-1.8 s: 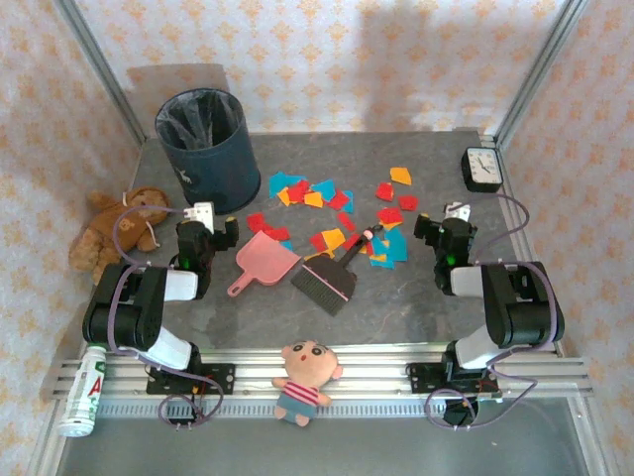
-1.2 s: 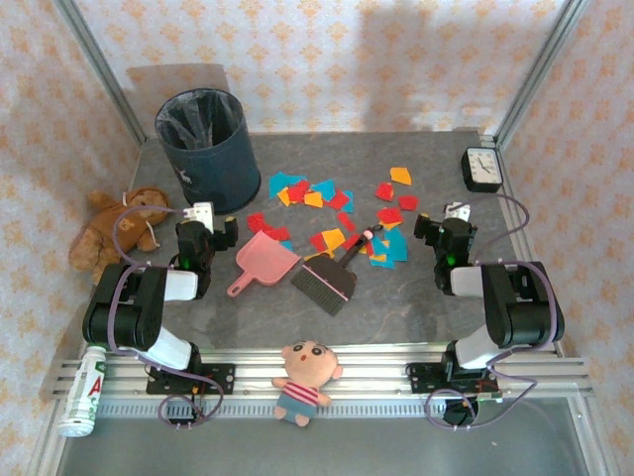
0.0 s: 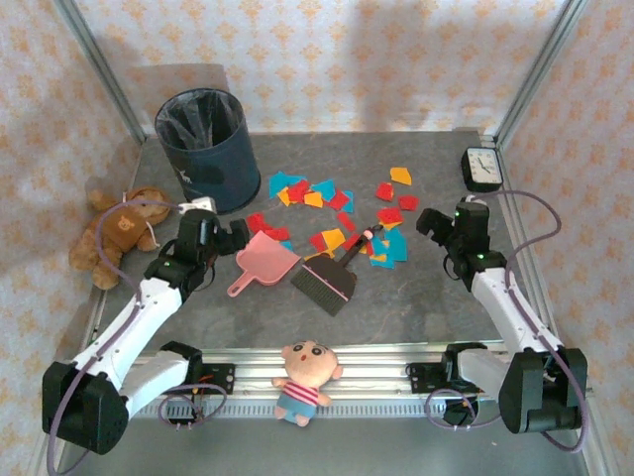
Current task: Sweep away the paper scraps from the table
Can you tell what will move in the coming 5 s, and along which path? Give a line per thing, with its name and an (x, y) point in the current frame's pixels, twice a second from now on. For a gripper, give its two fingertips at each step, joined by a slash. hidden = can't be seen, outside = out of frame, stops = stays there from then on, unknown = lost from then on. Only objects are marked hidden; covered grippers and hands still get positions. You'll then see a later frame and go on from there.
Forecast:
robot's left gripper: (203, 233)/(238, 225) (266, 241)/(297, 247) (328, 239)/(345, 249) (342, 246)/(354, 255) (342, 253)/(351, 260) (344, 258)/(348, 261) (338, 259)/(342, 262) (344, 247)/(347, 250) (349, 249)/(352, 252) stops
robot's right gripper: (428, 217)/(460, 232) (416, 233)/(446, 248) (416, 239)/(445, 255) (415, 241)/(444, 257) (414, 242)/(443, 258) (414, 243)/(442, 259) (402, 244)/(424, 259) (378, 230)/(392, 242) (366, 225)/(374, 233) (355, 229)/(362, 234) (356, 231)/(360, 234)

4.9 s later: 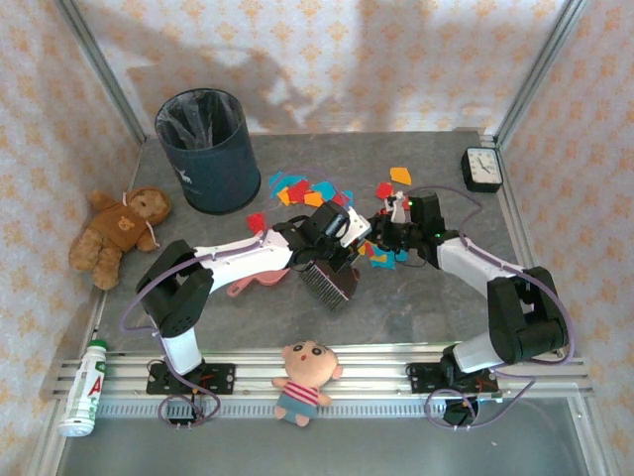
dark hand brush: (335, 272) (347, 264) (359, 257) (371, 249) (371, 250) (371, 252) (386, 253) (403, 255) (403, 256) (399, 258) (398, 258)
pink dustpan: (265, 262) (265, 262) (265, 262) (265, 262) (265, 260) (265, 258) (288, 253) (315, 246) stops
robot's left gripper: (352, 250)/(355, 253) (343, 239)/(355, 254) (294, 250)/(309, 262) (284, 266)/(294, 273) (287, 272)/(288, 273) (282, 268)/(282, 268) (315, 250)/(315, 250) (336, 255)/(336, 255) (334, 253)/(342, 265) (311, 238)/(326, 255) (282, 243)/(301, 265)
robot's right gripper: (356, 231)/(360, 235) (366, 221)/(370, 224) (397, 211)/(401, 216) (403, 215)/(407, 220) (403, 217)/(408, 222) (404, 219)/(408, 223) (423, 217)/(427, 221) (438, 224)/(443, 229) stops

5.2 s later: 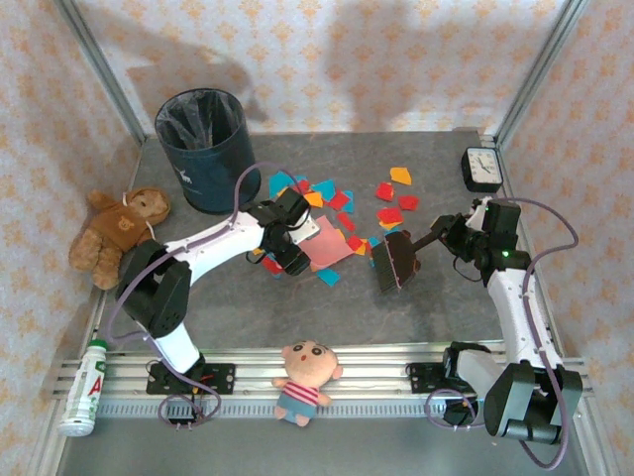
dark hand brush: (398, 258) (398, 258) (398, 258) (398, 258) (381, 259) (353, 263) (361, 256) (377, 245) (390, 242) (384, 245) (371, 251)
pink dustpan: (319, 248) (319, 248) (318, 248) (317, 248) (308, 230) (299, 233) (299, 248) (300, 263) (304, 274) (306, 273) (313, 270)
robot's left gripper: (281, 244)/(299, 265) (286, 254)/(299, 269) (288, 259)/(296, 268) (288, 263)/(292, 268) (275, 249)/(280, 254) (260, 252)/(264, 257) (258, 266)/(261, 273) (262, 278)/(265, 284) (266, 280)/(269, 286) (271, 279)/(274, 285) (278, 276)/(281, 282)
robot's right gripper: (434, 225)/(439, 230) (434, 225)/(439, 230) (434, 226)/(439, 230) (434, 226)/(439, 230) (419, 223)/(423, 227) (377, 225)/(381, 228) (381, 219)/(387, 222) (395, 212)/(402, 214) (406, 208)/(413, 209) (392, 211)/(399, 211) (378, 216)/(385, 215)

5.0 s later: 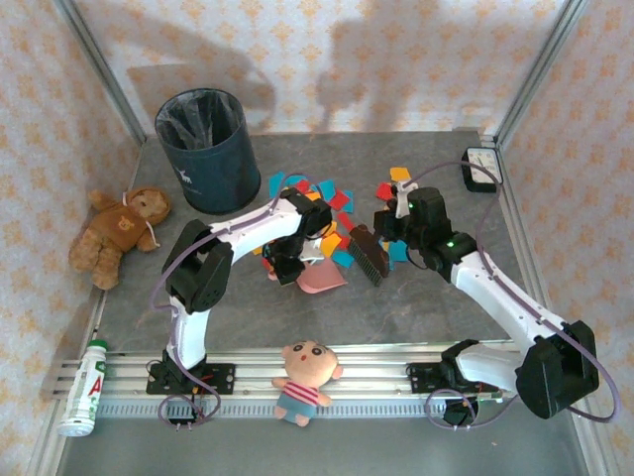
dark hand brush: (371, 251) (380, 252) (390, 252) (396, 253) (389, 252) (381, 252) (393, 257) (377, 256) (391, 249) (396, 252) (383, 255)
pink dustpan: (313, 270) (318, 270) (322, 270) (326, 271) (328, 270) (330, 270) (330, 270) (332, 271) (334, 271) (335, 269) (338, 267)
robot's left gripper: (278, 276)/(281, 282) (281, 275)/(283, 281) (283, 275)/(286, 281) (291, 275)/(294, 280) (294, 273)/(296, 278) (294, 274)/(296, 280) (294, 275)/(296, 281) (296, 277)/(298, 283) (297, 277)/(300, 283) (299, 275)/(302, 280) (302, 274)/(305, 279)
robot's right gripper: (378, 216)/(385, 215) (378, 219)/(385, 218) (412, 211)/(420, 211) (399, 220)/(407, 219) (385, 224)/(393, 223) (391, 218)/(399, 217) (403, 224)/(411, 224) (388, 223)/(395, 223) (406, 215)/(414, 215) (409, 223)/(417, 223) (393, 222)/(400, 221)

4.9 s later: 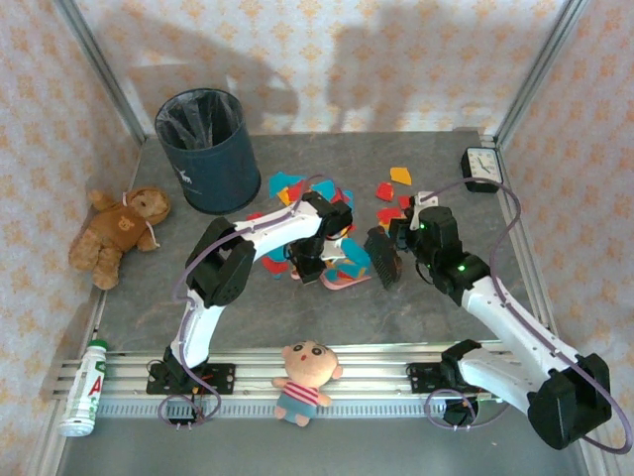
dark hand brush: (383, 254) (383, 259) (389, 259) (401, 254) (403, 254) (400, 255) (398, 256) (397, 258) stops
pink dustpan: (338, 268) (338, 266) (339, 260) (338, 244) (335, 221) (329, 192) (307, 153) (278, 123) (250, 105) (234, 102) (230, 100)
colored paper scraps: (330, 225) (329, 224) (329, 223) (329, 219) (327, 213) (325, 204) (319, 193) (312, 191) (306, 191) stops
robot's left gripper: (301, 275)/(304, 280) (305, 274)/(307, 279) (302, 268)/(304, 273) (305, 261)/(308, 266) (301, 248)/(305, 252) (295, 217)/(300, 222) (275, 188)/(281, 192) (251, 155)/(258, 158) (236, 146)/(242, 146) (231, 143)/(238, 143) (237, 140)/(242, 137)
robot's right gripper: (395, 221)/(403, 221) (386, 225)/(394, 224) (399, 227)/(407, 227) (416, 223)/(424, 223) (416, 224)/(425, 224) (414, 224)/(422, 225) (412, 225)/(420, 225) (409, 227)/(417, 227) stops

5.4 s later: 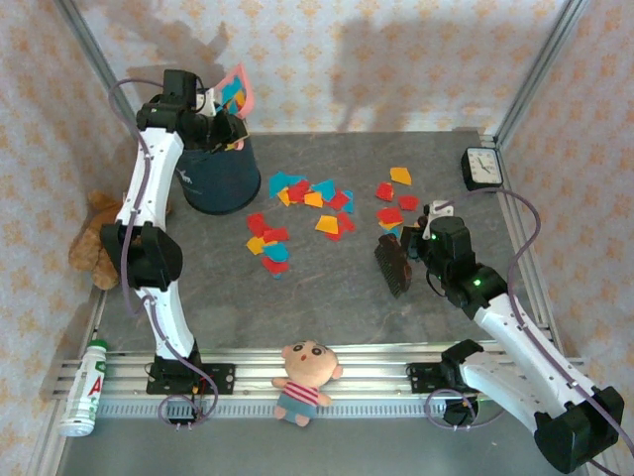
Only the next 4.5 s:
dark hand brush: (395, 262) (395, 262) (395, 262) (395, 262) (395, 263) (395, 263) (395, 262) (398, 246) (402, 212) (400, 196)
pink dustpan: (231, 99) (231, 95) (231, 93) (226, 91) (221, 89) (216, 87) (213, 83) (221, 109) (247, 155) (265, 178)
colored paper scraps: (303, 194) (305, 196) (307, 199) (313, 205) (319, 212) (323, 215) stops
robot's left gripper: (241, 138)/(245, 135) (243, 129)/(247, 124) (248, 130)/(250, 125) (248, 121)/(249, 115) (247, 114)/(246, 108) (243, 106)/(241, 100) (240, 109)/(240, 103) (233, 158)/(238, 155) (242, 201)/(249, 200) (259, 227)/(265, 228)
robot's right gripper: (408, 229)/(416, 229) (408, 229)/(416, 229) (408, 229)/(416, 229) (408, 229)/(416, 230) (408, 229)/(416, 230) (408, 231)/(416, 231) (410, 230)/(417, 231) (420, 220)/(428, 222) (436, 172)/(441, 176) (429, 171)/(434, 176)

